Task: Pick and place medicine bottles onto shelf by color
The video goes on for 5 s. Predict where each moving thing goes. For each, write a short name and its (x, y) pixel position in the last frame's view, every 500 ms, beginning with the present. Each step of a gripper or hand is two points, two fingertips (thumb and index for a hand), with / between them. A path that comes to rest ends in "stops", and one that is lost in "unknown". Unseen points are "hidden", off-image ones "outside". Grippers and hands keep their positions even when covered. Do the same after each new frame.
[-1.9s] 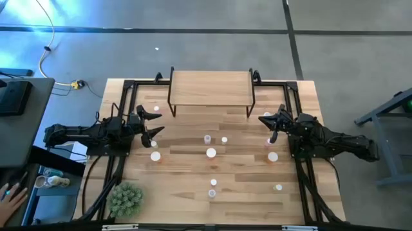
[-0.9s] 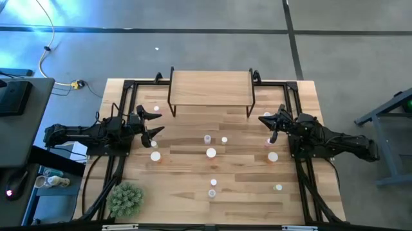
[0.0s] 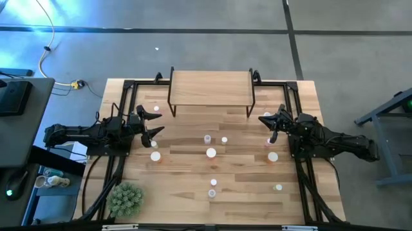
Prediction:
robot's left gripper: (162, 116)/(164, 127) (162, 116)/(164, 127) (162, 115)/(164, 126) (161, 113)/(164, 124) (161, 114)/(164, 125) (161, 116)/(163, 126) (158, 107)/(161, 118) (158, 118)/(162, 127) (153, 127)/(160, 134) (149, 135)/(157, 141) (148, 139)/(158, 145)

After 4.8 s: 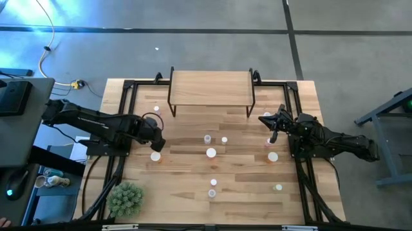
robot's left gripper: (148, 138)/(157, 143) (148, 140)/(158, 146) (151, 142)/(158, 146) (153, 143)/(156, 146) (160, 138)/(163, 141) (173, 112)/(176, 115) (171, 75)/(174, 77) (169, 68)/(173, 69) (176, 74)/(180, 76) stops

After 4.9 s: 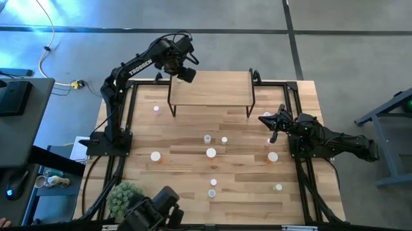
black computer mouse: (16, 184) (16, 184) (16, 184) (8, 203) (3, 212) stops
human hand: (1, 219)/(6, 218) (2, 215)/(8, 214) (12, 183)/(21, 182) (5, 200)/(14, 197) (0, 210)/(8, 206) stops
robot's left gripper: (176, 76)/(180, 78) (177, 75)/(181, 78) (178, 76)/(185, 79) (177, 74)/(183, 77) (181, 62)/(187, 66) (193, 81)/(198, 87) (200, 100)/(203, 108) (196, 118)/(199, 126) (190, 130)/(192, 138) (185, 130)/(187, 137) (185, 127)/(187, 135)

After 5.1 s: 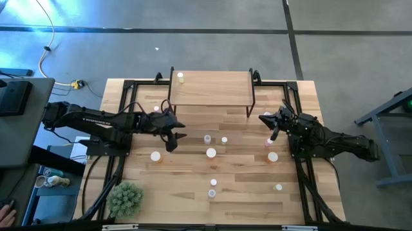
robot's right gripper: (259, 117)/(259, 117) (260, 116)/(261, 113) (258, 115)/(259, 109) (249, 117)/(250, 111) (240, 124)/(241, 118) (232, 130)/(233, 123) (230, 127)/(230, 120) (226, 144)/(226, 136) (224, 152)/(223, 145) (220, 148)/(220, 140) (217, 147)/(217, 137)

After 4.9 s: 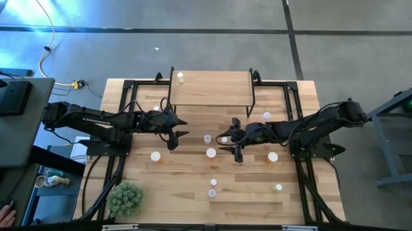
orange bottle with white cap: (211, 155) (211, 155) (211, 155) (211, 155) (211, 155) (211, 155) (211, 155) (211, 145) (212, 135) (228, 87) (237, 75)
robot's right gripper: (218, 148)/(218, 137) (218, 149)/(217, 138) (219, 156)/(216, 141) (214, 153)/(211, 138) (212, 158)/(210, 145) (211, 160)/(209, 147) (211, 160)/(210, 149) (211, 158)/(210, 150) (211, 144)/(211, 135) (225, 84)/(230, 75) (235, 73)/(241, 68)

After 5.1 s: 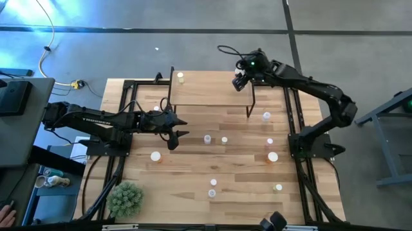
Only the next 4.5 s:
robot's left gripper: (187, 124)/(189, 132) (187, 124)/(189, 132) (187, 124)/(189, 132) (187, 124)/(189, 132) (187, 123)/(189, 131) (187, 124)/(189, 132) (196, 131)/(198, 139) (201, 132)/(203, 140) (204, 132)/(207, 140) (208, 133)/(211, 142)
robot's right gripper: (236, 76)/(242, 71) (235, 81)/(241, 76) (235, 81)/(243, 75) (237, 80)/(244, 72) (241, 85)/(248, 76) (245, 100)/(251, 91) (239, 114)/(244, 106) (237, 120)/(242, 111) stops

